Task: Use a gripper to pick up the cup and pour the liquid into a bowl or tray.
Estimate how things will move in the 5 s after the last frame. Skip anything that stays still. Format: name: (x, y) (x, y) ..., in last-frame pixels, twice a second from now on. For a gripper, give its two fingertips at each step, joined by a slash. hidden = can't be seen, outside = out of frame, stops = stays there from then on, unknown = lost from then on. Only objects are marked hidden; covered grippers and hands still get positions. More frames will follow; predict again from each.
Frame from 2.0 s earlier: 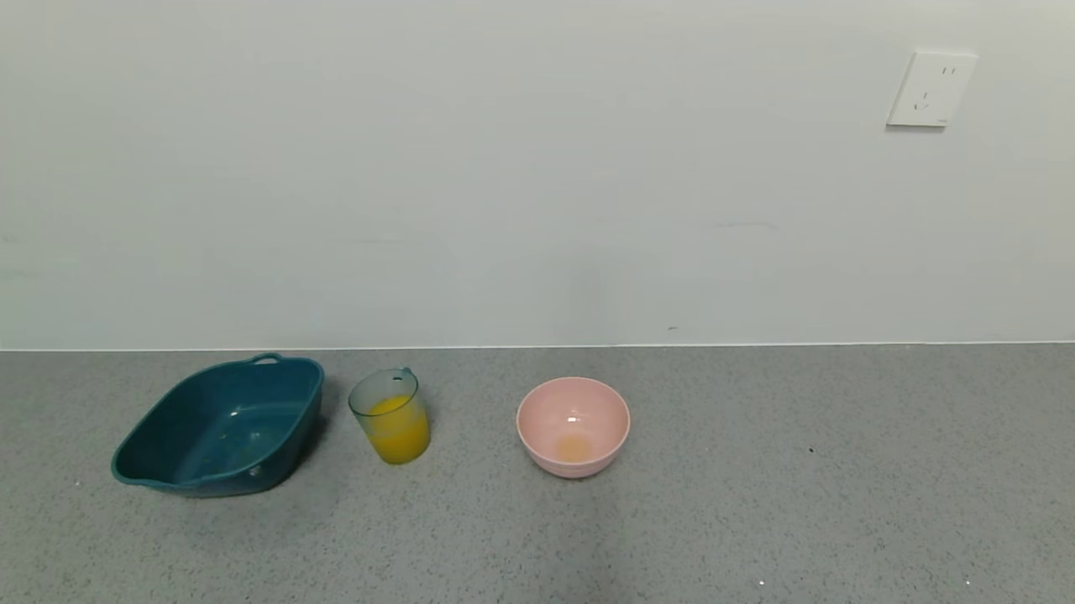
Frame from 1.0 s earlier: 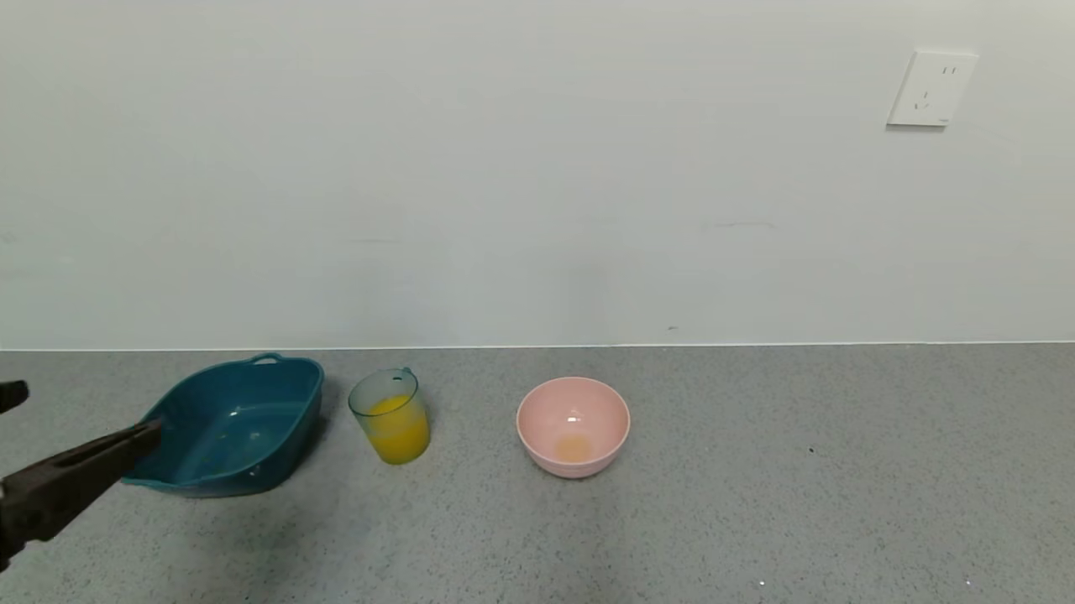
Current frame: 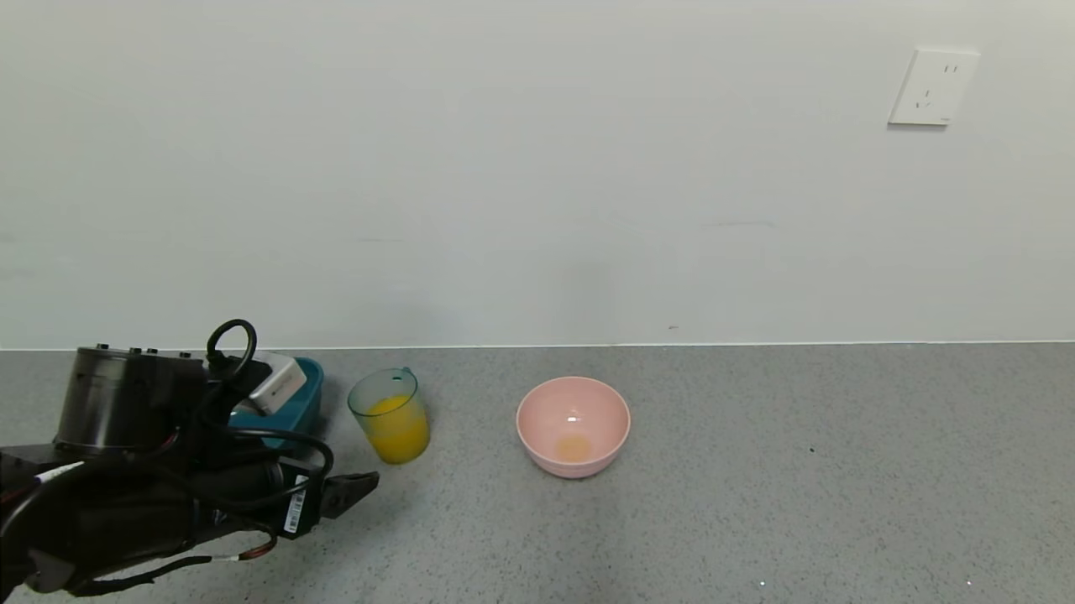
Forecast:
robot's left gripper: (286, 453)/(370, 473) (312, 460)/(390, 477) (326, 442)/(402, 453) (339, 436)/(411, 443) (345, 448)/(416, 454) (351, 429)/(421, 432) (359, 418)/(426, 420) (363, 416)/(429, 418) (365, 416)/(431, 418) (366, 415)/(432, 417) (374, 415)/(424, 417)

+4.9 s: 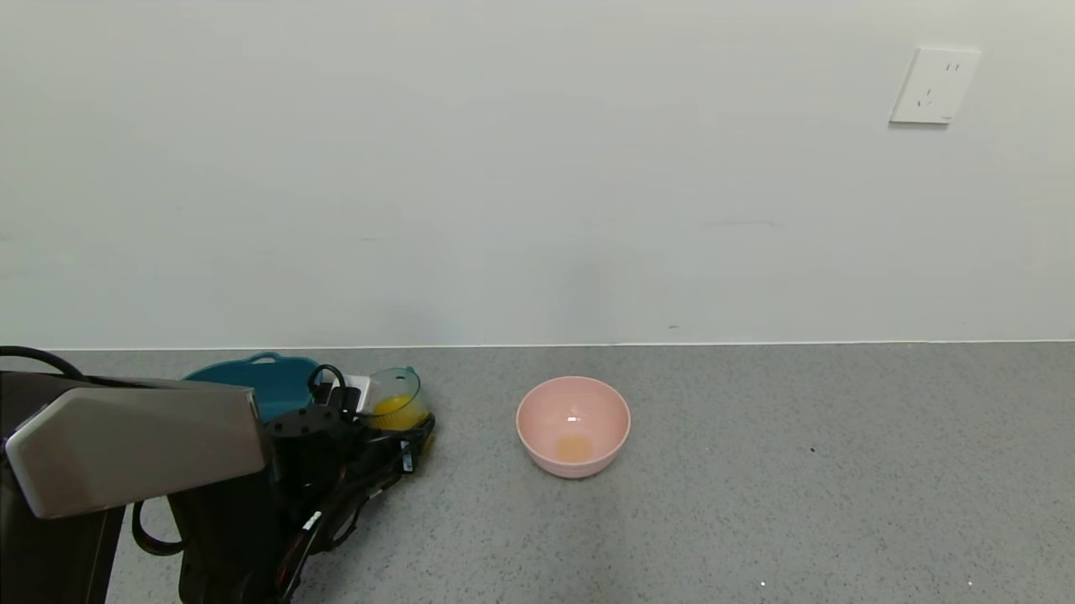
translucent blue cup: (393, 414) (393, 413) (411, 385) (430, 356) (456, 335) (482, 333) (501, 341) (514, 345) (523, 348) stops
robot's left gripper: (374, 415)/(424, 417) (374, 414)/(423, 415) (373, 403)/(423, 406) (399, 358)/(450, 365) (429, 326)/(481, 339) (453, 326)/(502, 347) (468, 334)/(514, 360) (484, 338)/(527, 370) (489, 336)/(531, 370) stops

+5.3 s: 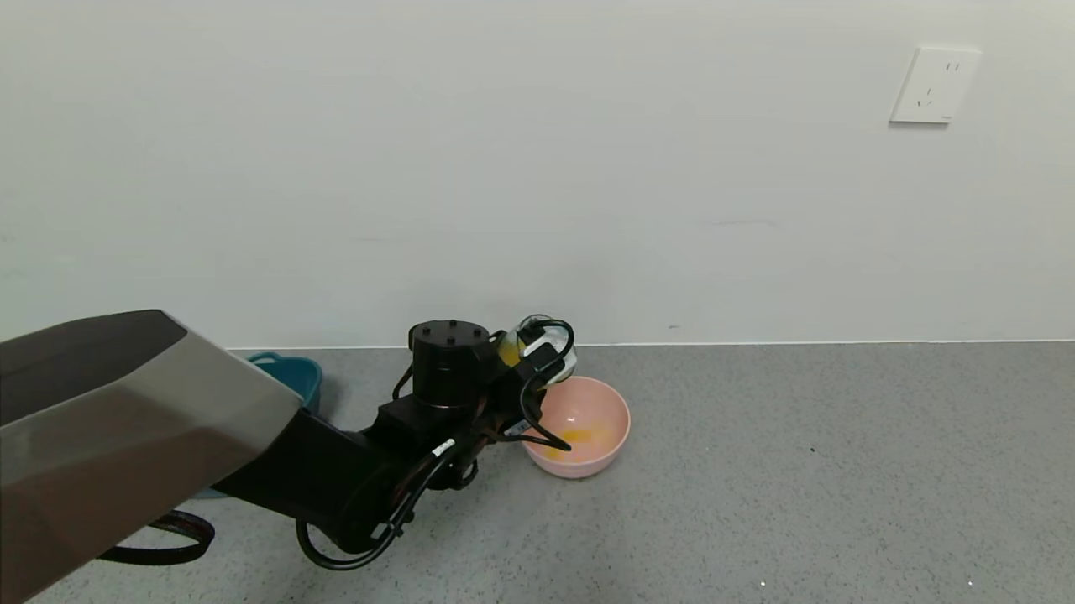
translucent blue cup: (529, 352) (534, 359) (539, 366) (542, 374) (541, 379) (540, 383) (539, 383) (538, 377) (536, 373) (536, 365) (542, 358)
robot's left gripper: (500, 337)/(534, 380) (503, 337)/(533, 382) (509, 342)/(533, 390) (512, 347)/(531, 398) (510, 349)/(524, 399) (506, 349)/(518, 400) (509, 349)/(517, 401) (512, 340)/(515, 392) (510, 335)/(510, 387) (514, 325)/(509, 377) (521, 315)/(512, 367)

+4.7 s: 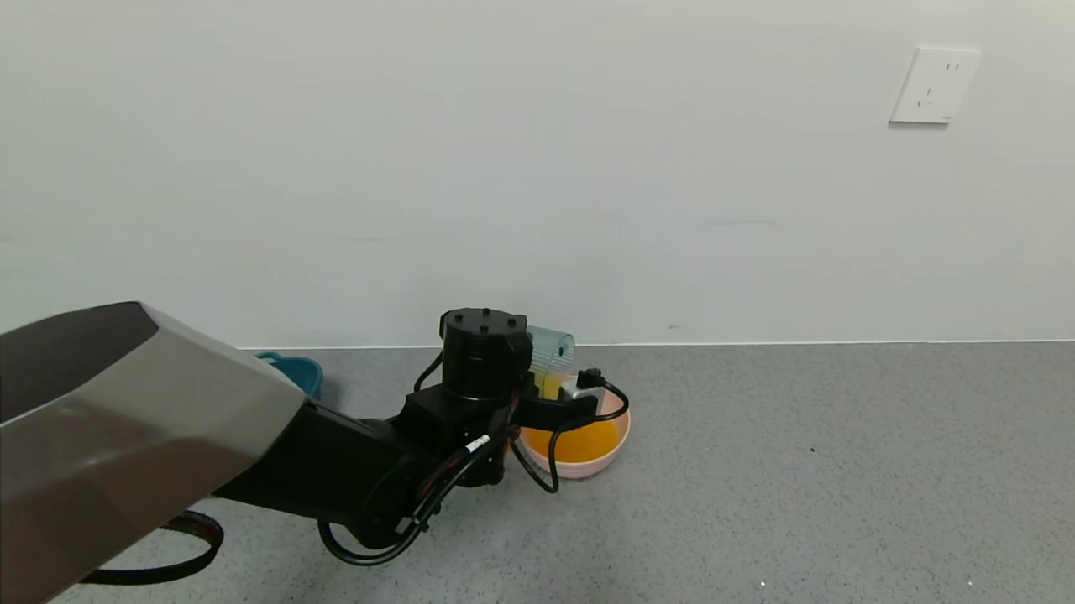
translucent blue cup: (536, 362) (545, 356) (552, 363) (556, 367) (553, 365) (543, 347) (503, 340) (457, 350) (430, 347) (420, 344) (404, 353)
robot's left gripper: (516, 321)/(510, 373) (525, 314)/(515, 366) (534, 322)/(521, 374) (537, 325)/(522, 378) (532, 322)/(518, 375) (513, 309)/(515, 364) (461, 311)/(485, 363) (419, 334)/(454, 381) (387, 334)/(433, 371) (391, 339)/(443, 364) (379, 351)/(429, 371)

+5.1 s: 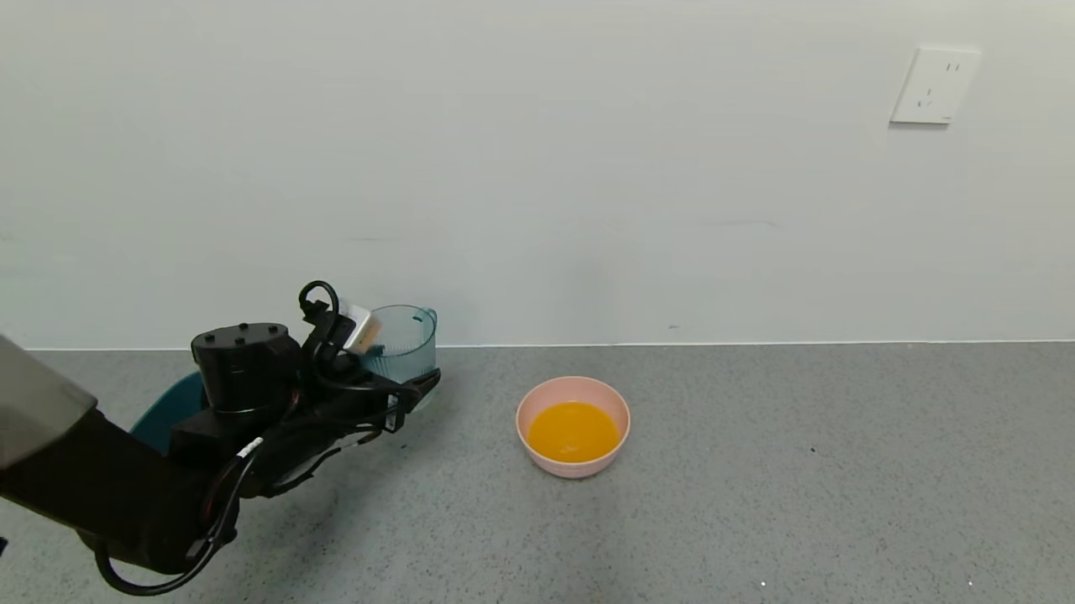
translucent blue cup: (401, 354) (411, 352) (423, 362) (436, 373) (447, 383) stops
robot's left gripper: (380, 352)/(429, 371) (394, 350)/(441, 364) (413, 354)/(457, 366) (427, 366)/(468, 378) (433, 376)/(473, 388) (434, 380)/(476, 392) (432, 381)/(481, 396) (427, 379)/(481, 395) (403, 365)/(463, 383) (314, 331)/(394, 353) (50, 355)/(189, 383)

